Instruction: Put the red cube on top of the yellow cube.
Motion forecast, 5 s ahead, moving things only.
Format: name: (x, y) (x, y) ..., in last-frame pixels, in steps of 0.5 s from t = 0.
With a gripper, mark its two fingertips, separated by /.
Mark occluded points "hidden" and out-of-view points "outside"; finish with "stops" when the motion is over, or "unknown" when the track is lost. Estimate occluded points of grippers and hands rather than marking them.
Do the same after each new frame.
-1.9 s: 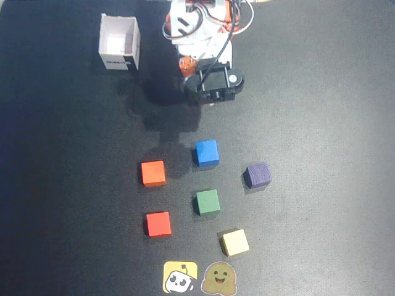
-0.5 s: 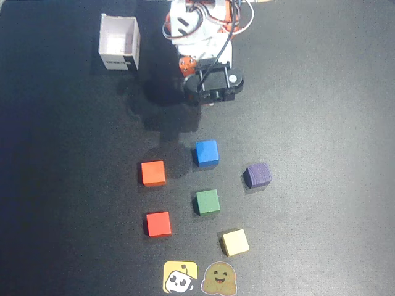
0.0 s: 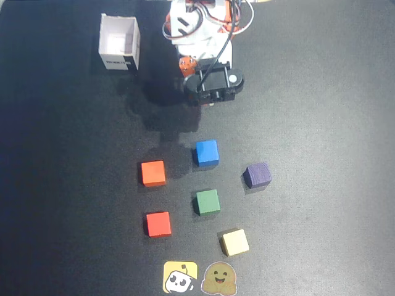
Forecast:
gripper: (202, 110)/(202, 110) (202, 110)/(202, 110) (202, 110)/(202, 110) (202, 110)/(202, 110) (202, 110)/(202, 110) (202, 110)/(202, 110) (202, 111)/(202, 104) (190, 153)/(192, 141) (170, 200)/(175, 184) (168, 220)/(174, 200) (168, 230)/(168, 209)

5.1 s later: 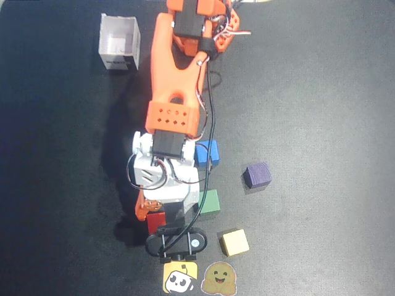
red cube: (159, 224) (159, 224) (159, 224) (159, 225) (159, 226) (161, 224) (168, 218) (195, 216) (220, 220) (231, 230) (233, 234)
gripper: (169, 230)/(168, 209) (169, 232)/(169, 211) (167, 232)/(167, 211) (166, 236)/(167, 216) (165, 240)/(166, 223) (165, 240)/(166, 228) (171, 233)/(173, 220) (209, 228)/(209, 215) (237, 233)/(238, 220) (240, 250)/(240, 238) (239, 252)/(240, 239)

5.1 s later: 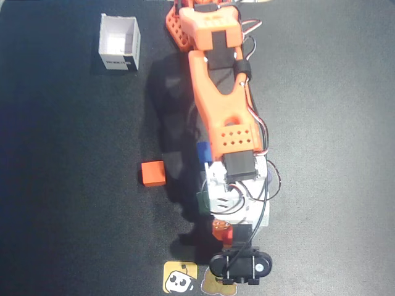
gripper: (241, 252)/(242, 239) (242, 253)/(243, 240) (243, 253)/(244, 237) (243, 253)/(245, 232) (243, 248)/(245, 227) (236, 212)/(238, 196) (201, 177)/(201, 177) (200, 156)/(200, 156) (200, 129)/(200, 129) (202, 110)/(202, 110) (202, 110)/(202, 110)

